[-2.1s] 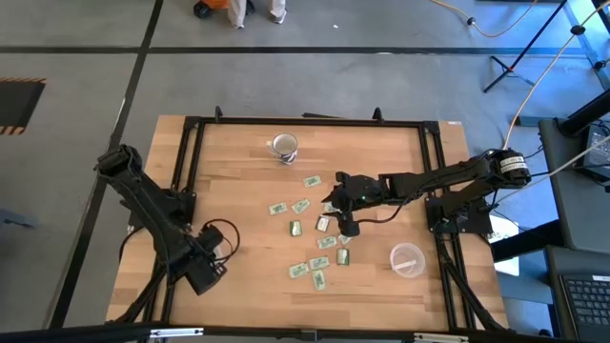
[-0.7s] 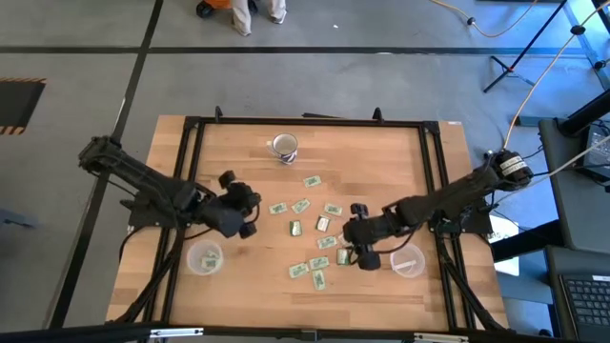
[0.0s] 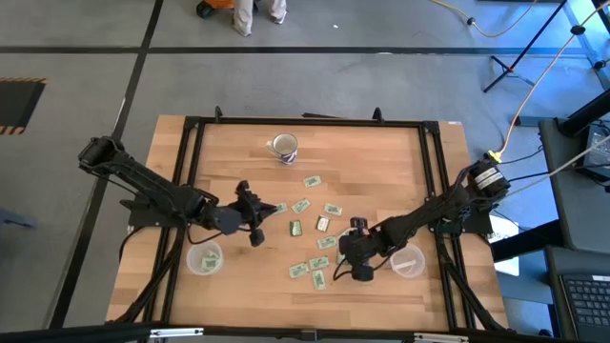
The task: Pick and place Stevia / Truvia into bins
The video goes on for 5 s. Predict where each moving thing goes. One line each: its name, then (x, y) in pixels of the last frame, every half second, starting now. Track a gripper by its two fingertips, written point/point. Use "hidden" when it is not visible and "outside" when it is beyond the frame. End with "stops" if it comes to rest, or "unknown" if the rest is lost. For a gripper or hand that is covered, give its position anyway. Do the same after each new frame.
dark green and white sweetener packet: (343, 256) (343, 256) (343, 256) (343, 256) (343, 256) hidden hidden hidden hidden hidden (406, 261)
robot's right gripper: (347, 258)/(347, 247) (348, 256)/(348, 247) (348, 255)/(348, 248) (348, 255)/(348, 249) (350, 252)/(350, 249) (351, 252)/(351, 252) (406, 249)/(406, 249) (412, 259)/(412, 258) (412, 259)/(415, 255) (372, 265)/(373, 260) (351, 256)/(351, 250)

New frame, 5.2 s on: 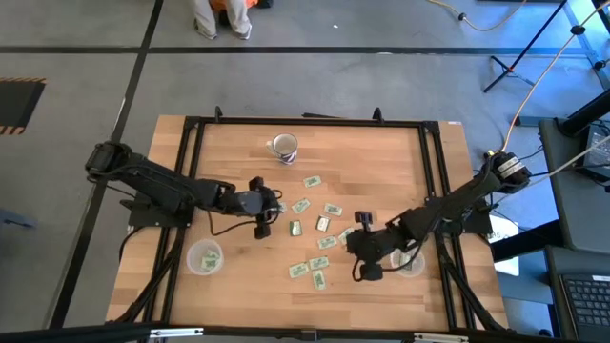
light green sweetener packet: (277, 208) (277, 208) (277, 208) (275, 214) (264, 238) (228, 258) (220, 257) (213, 256) stops
robot's left gripper: (281, 207)/(281, 212) (276, 209)/(276, 214) (276, 211)/(276, 214) (277, 215)/(277, 215) (261, 244)/(261, 244) (219, 264)/(219, 264) (201, 258)/(201, 258) (201, 257)/(203, 259) (232, 248)/(233, 252) (286, 257)/(285, 261) (303, 264)/(302, 267)

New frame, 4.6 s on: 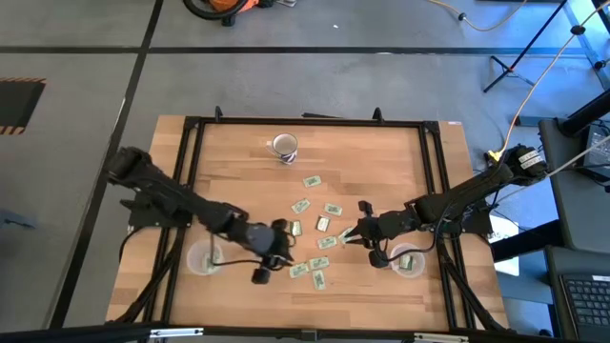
light green sweetener packet: (298, 270) (298, 270) (298, 270) (298, 270) (282, 264) (255, 255) (226, 254) hidden hidden hidden hidden
robot's left gripper: (293, 261)/(292, 265) (305, 265)/(303, 268) (305, 264)/(304, 268) (304, 267)/(303, 269) (301, 268)/(301, 268) (269, 252)/(269, 253) (228, 252)/(228, 252) (210, 256)/(211, 256) (209, 254)/(211, 256) (213, 246)/(216, 250) (221, 239)/(223, 242)
robot's right gripper: (346, 243)/(345, 238) (346, 243)/(345, 238) (346, 243)/(345, 238) (346, 243)/(345, 238) (347, 243)/(346, 238) (347, 243)/(346, 238) (347, 243)/(346, 238) (347, 243)/(346, 238) (339, 250)/(337, 245) (331, 264)/(329, 260) (324, 264)/(323, 259)

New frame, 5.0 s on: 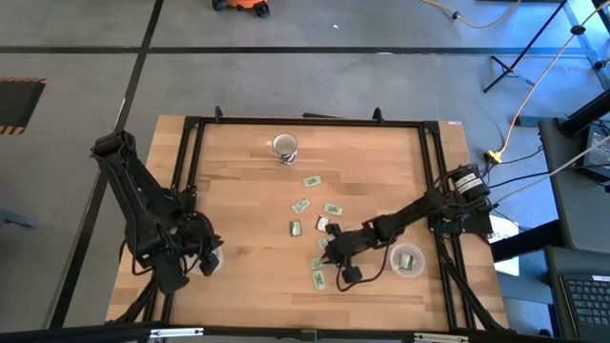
light green sweetener packet: (320, 263) (321, 258) (318, 258) (315, 258) (312, 257) (310, 256) (307, 257) (295, 255) (255, 260) (233, 259) (217, 256)
robot's left gripper: (221, 239)/(223, 242) (226, 233)/(229, 237) (257, 234)/(258, 238) (287, 243)/(285, 249) (307, 249)/(304, 256) (310, 256)/(307, 262) (306, 260)/(306, 260) (295, 257)/(295, 257) (254, 262)/(254, 262) (219, 264)/(219, 264) (206, 256)/(206, 256)
robot's right gripper: (324, 264)/(323, 259) (326, 258)/(326, 258) (323, 257)/(323, 257) (315, 255)/(315, 255) (313, 258)/(313, 258) (312, 256)/(312, 256) (312, 256)/(312, 256) (316, 262)/(311, 252) (322, 272)/(316, 261) stops

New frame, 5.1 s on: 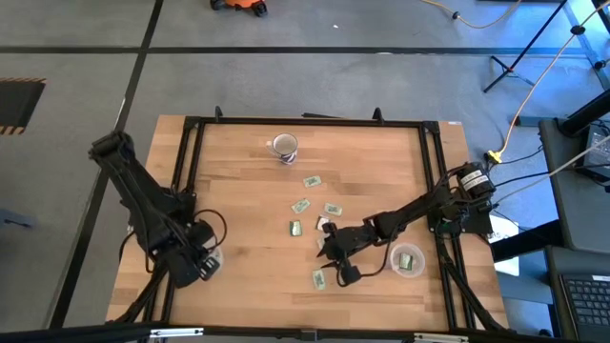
light green sweetener packet: (318, 279) (318, 279) (318, 279) (318, 277) (318, 273) (313, 265) (301, 255) (295, 252) (295, 252) (287, 253) (273, 252)
robot's left gripper: (205, 257)/(205, 258) (207, 257)/(207, 257) (205, 255)/(209, 258) (205, 255)/(208, 259) (205, 255)/(208, 259) (228, 248)/(230, 251) (266, 251)/(265, 255) (292, 249)/(289, 257) (296, 252)/(295, 258) (295, 259)/(295, 259) (275, 251)/(275, 251)
robot's right gripper: (322, 268)/(318, 258) (324, 270)/(320, 260) (319, 275)/(315, 265) (319, 274)/(316, 268) (319, 271)/(318, 271) (313, 263)/(313, 263) (298, 252)/(298, 252) (294, 249)/(294, 249) (293, 249)/(293, 249) (295, 253)/(293, 247) (311, 254)/(307, 241)

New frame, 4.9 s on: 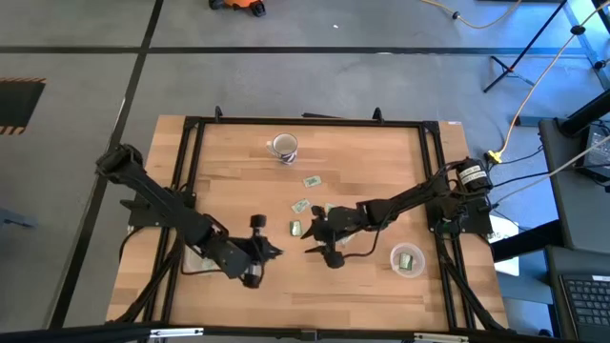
light green sweetener packet: (280, 253) (242, 248) hidden hidden hidden (210, 258) stops
dark green and white sweetener packet: (295, 228) (295, 228) (295, 228) (295, 228) (295, 228) (295, 228) (295, 228) (295, 228) (295, 229) (301, 231) (315, 237)
robot's left gripper: (282, 253)/(282, 253) (242, 253)/(242, 254) (207, 253)/(207, 253) (206, 254)/(209, 256) (222, 253)/(224, 256) (265, 225)/(267, 230) (291, 221)/(292, 226) (295, 222)/(296, 226) (295, 226)/(295, 227) (300, 228)/(300, 229) (317, 234)/(317, 235)
robot's right gripper: (305, 254)/(302, 241) (318, 246)/(315, 234) (314, 246)/(312, 233) (313, 245)/(310, 232) (307, 241)/(304, 227) (329, 242)/(327, 229) (339, 248)/(337, 235) (340, 248)/(339, 235) (341, 248)/(339, 235) (327, 252)/(323, 238) (326, 246)/(322, 233)

